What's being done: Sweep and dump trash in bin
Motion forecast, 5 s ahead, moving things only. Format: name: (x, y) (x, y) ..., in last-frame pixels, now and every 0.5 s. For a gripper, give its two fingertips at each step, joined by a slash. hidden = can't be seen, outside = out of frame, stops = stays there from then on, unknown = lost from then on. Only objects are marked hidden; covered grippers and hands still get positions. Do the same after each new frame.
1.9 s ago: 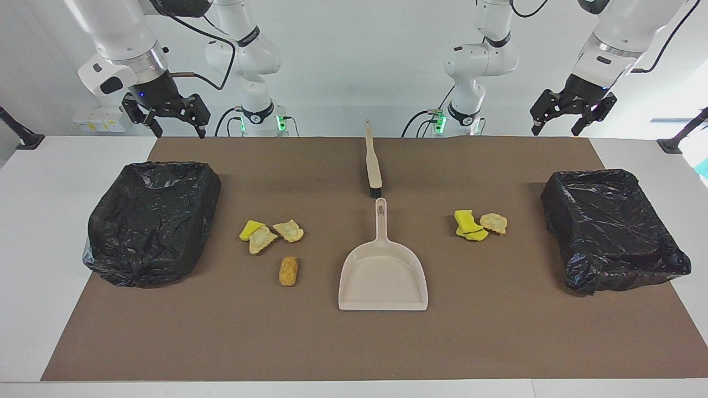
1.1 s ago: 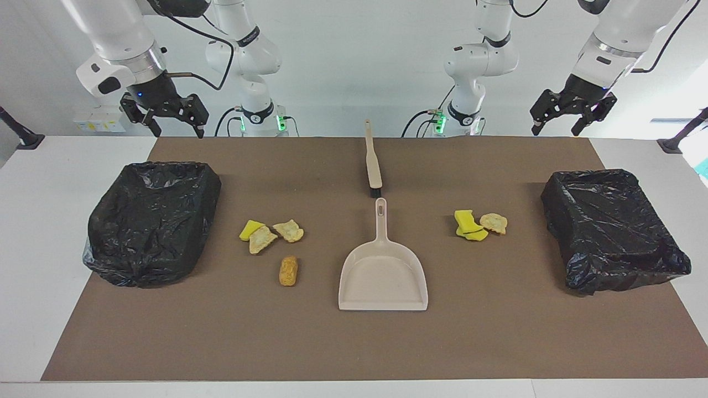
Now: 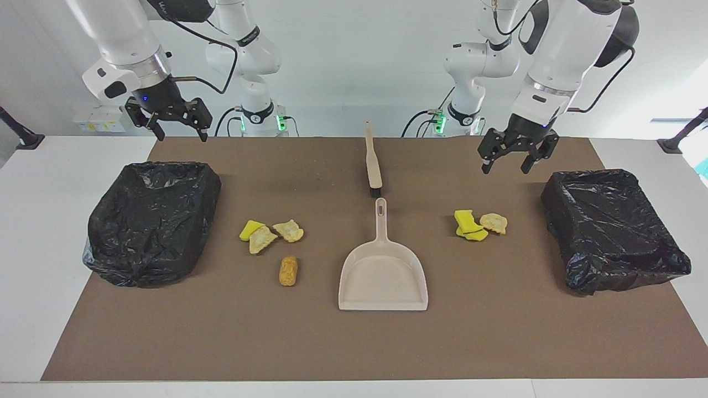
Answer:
beige dustpan: (383, 271) (383, 271) (383, 271) (383, 271) (383, 271) (383, 271) (384, 271) (388, 271) (380, 269) (357, 265) (332, 255)
beige hand brush: (373, 164) (373, 164) (373, 164) (373, 164) (373, 164) hidden hidden hidden (384, 158) (422, 161) (483, 177)
robot's left gripper: (487, 173)/(523, 172) (463, 177)/(498, 176) (420, 151)/(453, 150) (390, 134)/(420, 135) (363, 140)/(389, 140) (354, 143)/(379, 143) (354, 141)/(377, 140) (362, 142)/(369, 142) (373, 135)/(380, 135) (408, 129)/(416, 128) (465, 145)/(472, 144)
robot's right gripper: (164, 138)/(203, 139) (180, 159)/(219, 159) (233, 190)/(271, 189) (297, 212)/(331, 209) (340, 221)/(372, 217) (361, 225)/(391, 222) (370, 225)/(392, 222) (372, 226)/(384, 224) (367, 221)/(378, 220) (332, 216)/(344, 213) (297, 208)/(308, 203)

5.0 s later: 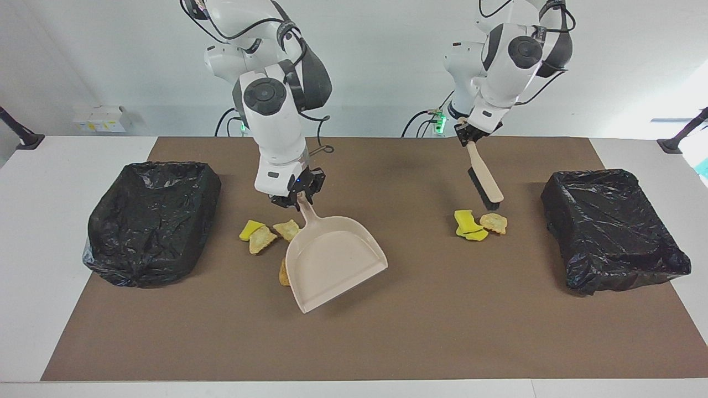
beige dustpan: (332, 255) (332, 236) (333, 221) (332, 213) (337, 209) (347, 214) (358, 216) (361, 217) (341, 215) (301, 208) (243, 203)
beige hand brush: (482, 177) (517, 188) (522, 200) (490, 208) (452, 212) (422, 210) (404, 206) (397, 199) (408, 185) (408, 179) (389, 177)
yellow sponge piece: (466, 221) (466, 221) (466, 221) (449, 223) (415, 223) (387, 224) (368, 226) (355, 228) (334, 226) (293, 220) (235, 217)
flat yellow sponge piece: (473, 233) (473, 233) (473, 233) (456, 235) (423, 237) (395, 237) (379, 236) (368, 237) (347, 235) (308, 229) (253, 225)
pale bread piece: (493, 223) (493, 223) (493, 223) (473, 225) (438, 228) (409, 226) (389, 224) (376, 221) (357, 218) (317, 213) (261, 207)
robot's left gripper: (464, 145)/(471, 144) (508, 162)/(516, 161) (509, 176)/(517, 175) (478, 181)/(485, 180) (438, 188)/(445, 187) (409, 186)/(417, 186) (390, 182)/(398, 182) (384, 176)/(391, 176) (400, 152)/(408, 152) (396, 149)/(403, 148) (376, 152)/(383, 151)
robot's right gripper: (298, 208)/(309, 203) (287, 202)/(295, 195) (288, 197)/(293, 189) (281, 204)/(282, 196) (293, 205)/(294, 196) (302, 212)/(303, 203) (318, 217)/(318, 209) (320, 216)/(321, 208) (294, 213)/(295, 204) (251, 206)/(252, 197) (190, 205)/(192, 195)

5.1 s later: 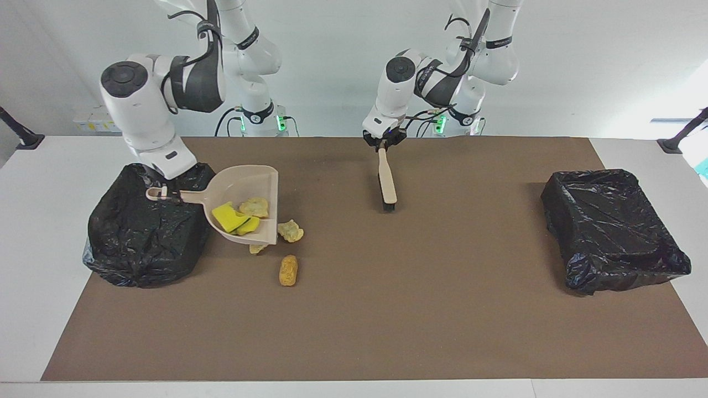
beige dustpan: (236, 202) (173, 197) (127, 197) (94, 200) (95, 195) (100, 187) (102, 177) (129, 164) (169, 166) (191, 178) (213, 193)
yellow sponge piece: (228, 217) (158, 208) (111, 206) (83, 208) (85, 202) (109, 207) (127, 237) (121, 240) stops
flat yellow sponge piece: (246, 224) (176, 218) (126, 218) (96, 223) (97, 217) (116, 222) (127, 245) stops
pale bread piece: (254, 207) (188, 201) (143, 201) (117, 207) (138, 218) stops
robot's left gripper: (375, 152)/(382, 151) (374, 155)/(381, 154) (374, 155)/(384, 155) (375, 160)/(400, 157) (409, 178)/(435, 172) (457, 178)/(484, 176) (499, 165)/(530, 166) (520, 158)/(555, 159) (530, 162)/(567, 163) stops
robot's right gripper: (181, 204)/(183, 194) (108, 190)/(113, 181) (57, 181)/(63, 171) (26, 169)/(35, 161) (29, 159)/(40, 151) (41, 140)/(53, 134) (45, 129)/(57, 123) (59, 130)/(68, 121) (109, 141)/(116, 133) (145, 139)/(156, 132) (190, 142)/(202, 139)

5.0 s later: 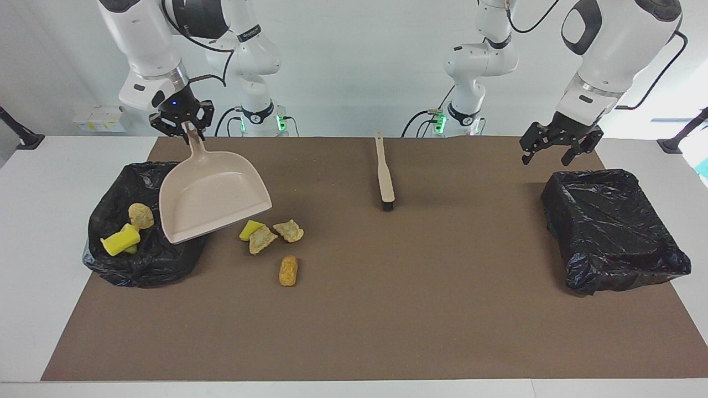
beige dustpan: (212, 192) (264, 203) (319, 225) (355, 251) (371, 268) stops
robot's left gripper: (528, 162)/(565, 163) (528, 162)/(564, 163) (527, 162)/(564, 163) (527, 162)/(564, 163) (527, 162)/(564, 163) (527, 162)/(564, 163) (515, 183)/(551, 181) (471, 201)/(505, 198) (411, 220)/(444, 216) (367, 228)/(400, 226) (355, 222)/(384, 220)
robot's right gripper: (188, 142)/(201, 138) (255, 149)/(267, 148) (315, 174)/(327, 174) (350, 202)/(361, 202) (366, 220)/(376, 221) (357, 215)/(387, 216) (362, 187)/(393, 189) (368, 158)/(396, 159) (361, 144)/(387, 145) (367, 153)/(390, 152) (375, 156)/(383, 155)

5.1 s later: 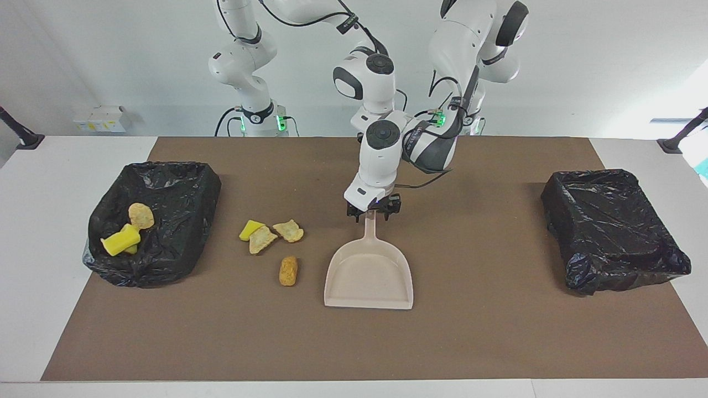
beige dustpan: (370, 270) (377, 271) (392, 272) (427, 258) (430, 250) (414, 228) (394, 220) (379, 221) (373, 222) (374, 225) (375, 227)
beige hand brush: hidden hidden (322, 177) (276, 194) (232, 212) (227, 220) (250, 225) (289, 229) (332, 229) (324, 231) (280, 241)
yellow sponge piece: (251, 230) (251, 230) (251, 230) (251, 230) (251, 230) (251, 230) (265, 231) (304, 233) (346, 234) (365, 237) (367, 239)
pale bread wedge: (261, 240) (261, 240) (261, 240) (261, 240) (261, 240) (261, 240) (275, 241) (315, 243) (357, 245) (377, 248) (380, 251)
pale bread piece: (289, 231) (289, 231) (289, 231) (289, 231) (289, 231) (289, 231) (300, 229) (331, 224) (357, 219) (366, 220) (368, 223)
brown nugget: (289, 271) (289, 271) (289, 271) (289, 271) (289, 271) (289, 271) (291, 272) (299, 275) stops
robot's left gripper: (356, 222)/(385, 220) (371, 222)/(382, 222) (401, 218)/(412, 220) (447, 206)/(459, 211) (469, 205)/(478, 212) (461, 199)/(466, 208) (440, 195)/(445, 204) (417, 199)/(421, 208) stops
robot's right gripper: (375, 156)/(383, 156) (361, 152)/(369, 153) (329, 149)/(337, 151) (287, 163)/(295, 165) (240, 182)/(248, 183) (233, 192)/(241, 193) (249, 197)/(257, 197) (285, 203)/(293, 202) (339, 200)/(347, 200) (330, 198)/(338, 198) (274, 207)/(283, 207)

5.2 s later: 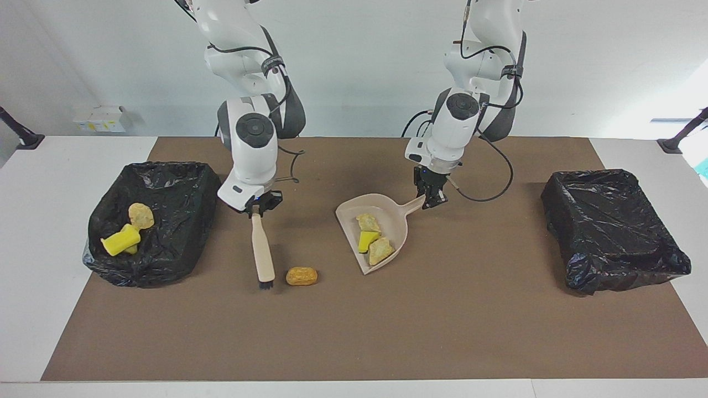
beige dustpan: (375, 228) (376, 230) (379, 233) (389, 239) (406, 246) (424, 250) (452, 250) (500, 238) (564, 218) (620, 198) (652, 196)
beige hand brush: (261, 248) (292, 256) (336, 241) (337, 223) (312, 211) (326, 199) (359, 183) (373, 180) stops
yellow sponge piece: (367, 240) (369, 242) (378, 241) (394, 238) (409, 243) (427, 247) (455, 247) (501, 235) (562, 213) (618, 193) (649, 191)
pale bread wedge: (381, 251) (383, 253) (391, 251) (405, 249) (421, 253) (441, 256) (471, 255) (518, 243) (581, 223) (638, 203) (670, 200)
pale bread piece: (368, 223) (369, 226) (374, 224) (383, 223) (396, 228) (412, 232) (436, 232) (479, 219) (539, 198) (592, 180) (622, 180)
brown nugget: (302, 276) (318, 272) (363, 259) (383, 254) (392, 258) (410, 263) (438, 265) (484, 252) (547, 230) (604, 208) (634, 206)
robot's left gripper: (419, 202)/(425, 210) (419, 202)/(425, 209) (420, 202)/(426, 210) (424, 205)/(431, 212) (444, 206)/(453, 213) (456, 206)/(466, 213) (481, 203)/(493, 209) (533, 187)/(545, 194) (596, 168)/(609, 175) (649, 145)/(664, 151) (686, 143)/(702, 148)
robot's right gripper: (250, 217)/(259, 216) (272, 229)/(281, 227) (316, 217)/(324, 214) (320, 195)/(327, 191) (280, 184)/(288, 181) (317, 172)/(325, 171) (351, 156)/(359, 156) (369, 156)/(377, 156) (362, 155)/(383, 155) (339, 149)/(369, 148) (276, 157)/(311, 151)

